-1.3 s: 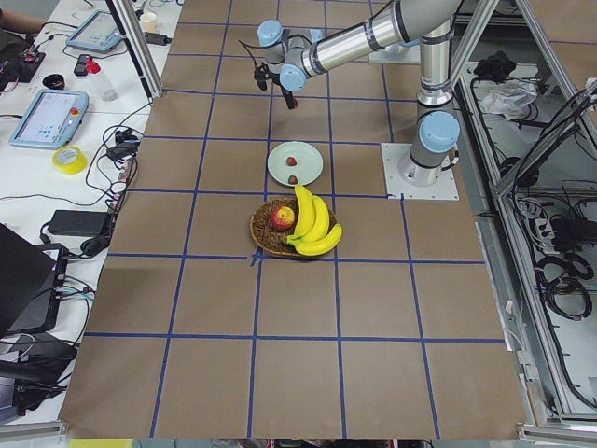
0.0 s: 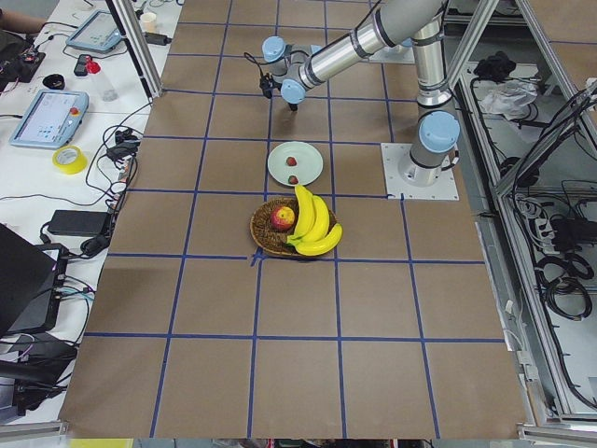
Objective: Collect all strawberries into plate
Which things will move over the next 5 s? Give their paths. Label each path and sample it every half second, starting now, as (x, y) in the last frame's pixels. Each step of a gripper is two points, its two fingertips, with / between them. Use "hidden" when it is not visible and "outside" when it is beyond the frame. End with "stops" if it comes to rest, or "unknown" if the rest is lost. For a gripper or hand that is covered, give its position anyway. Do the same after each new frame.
red strawberry: (294, 106) (285, 115) (277, 123) (274, 136) (278, 153) (282, 170) (284, 176) stops
robot's left gripper: (295, 111)/(291, 98) (290, 107)/(289, 100) (278, 116)/(278, 110) (272, 142)/(273, 135) (281, 159)/(282, 152) (287, 165)/(288, 151) (273, 153)/(277, 133) (267, 107)/(267, 87) (277, 75)/(277, 56) (283, 74)/(284, 55) (287, 77)/(287, 58)

